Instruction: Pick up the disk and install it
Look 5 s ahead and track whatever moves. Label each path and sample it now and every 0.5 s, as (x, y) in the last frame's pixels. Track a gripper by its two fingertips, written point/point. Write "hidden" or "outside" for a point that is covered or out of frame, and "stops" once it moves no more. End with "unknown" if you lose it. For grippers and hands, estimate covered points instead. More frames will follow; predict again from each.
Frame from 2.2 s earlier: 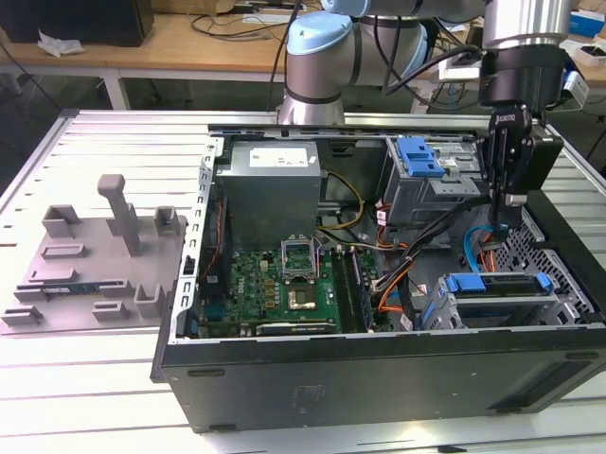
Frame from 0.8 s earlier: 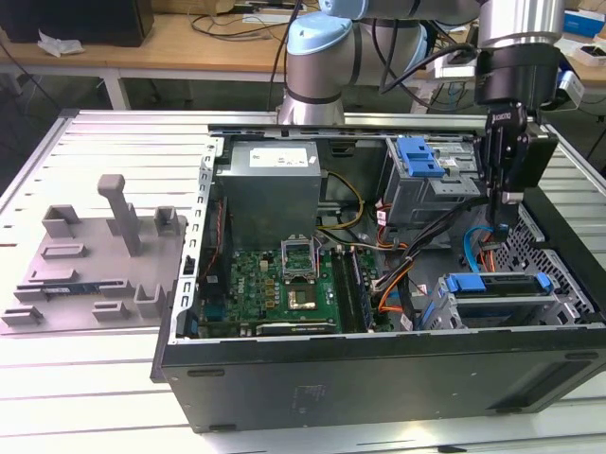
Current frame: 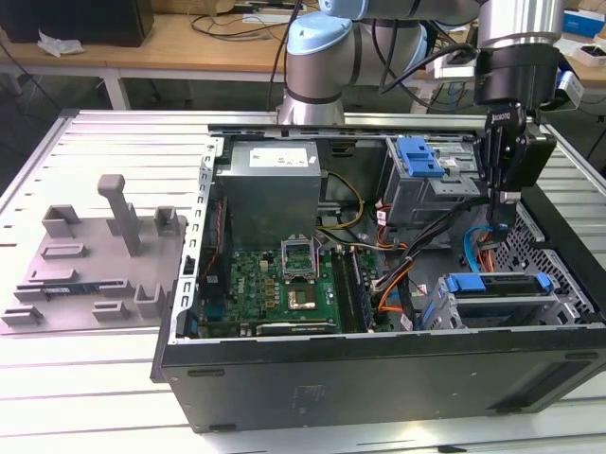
gripper: (500, 222)/(504, 224) (501, 222)/(503, 224) (505, 223)/(508, 225) (507, 225)/(509, 226) (509, 230)/(512, 232) (508, 231)/(511, 233) (510, 229)/(513, 231) (513, 230)/(516, 233) (514, 233)/(517, 236) (515, 238)/(517, 242) (513, 242)/(516, 246)

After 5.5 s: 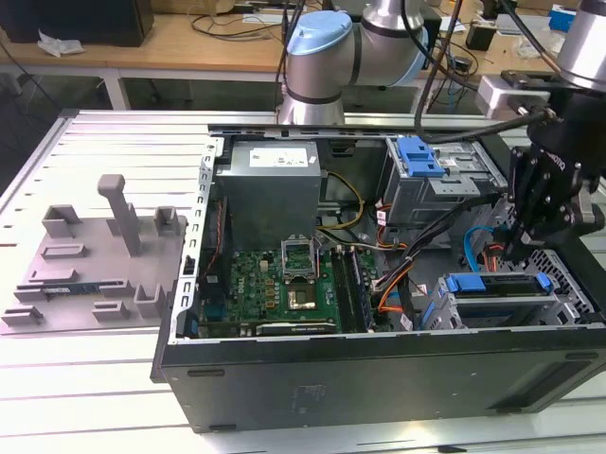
gripper: (516, 249)/(518, 254) (516, 253)/(518, 257) (513, 249)/(515, 254) (513, 249)/(515, 254) (513, 248)/(515, 253) (513, 248)/(515, 253) (515, 248)/(518, 253) (523, 253)/(526, 258) stops

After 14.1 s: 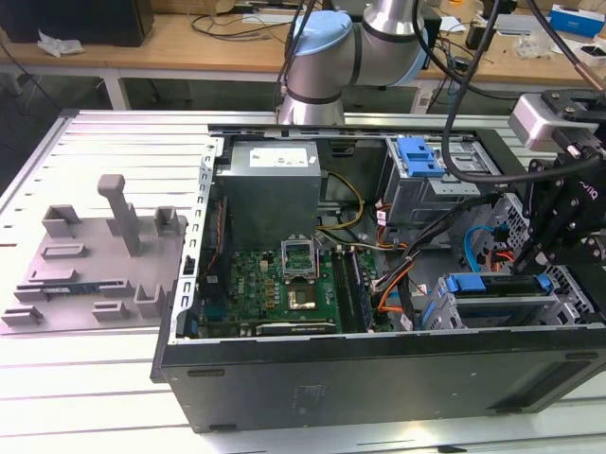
black SATA power connector: (508, 263) (508, 264) (508, 264) (508, 265) (508, 266) (508, 267) (508, 270) (510, 272) (516, 275) stops
gripper: (526, 264)/(529, 269) (526, 264)/(528, 269) (525, 265)/(528, 270) (525, 265)/(527, 270) (524, 267)/(526, 272) (523, 268)/(525, 273) (521, 270)/(524, 275) (520, 267)/(525, 277) (524, 243)/(540, 273) (523, 238)/(544, 276) (523, 238)/(544, 276)

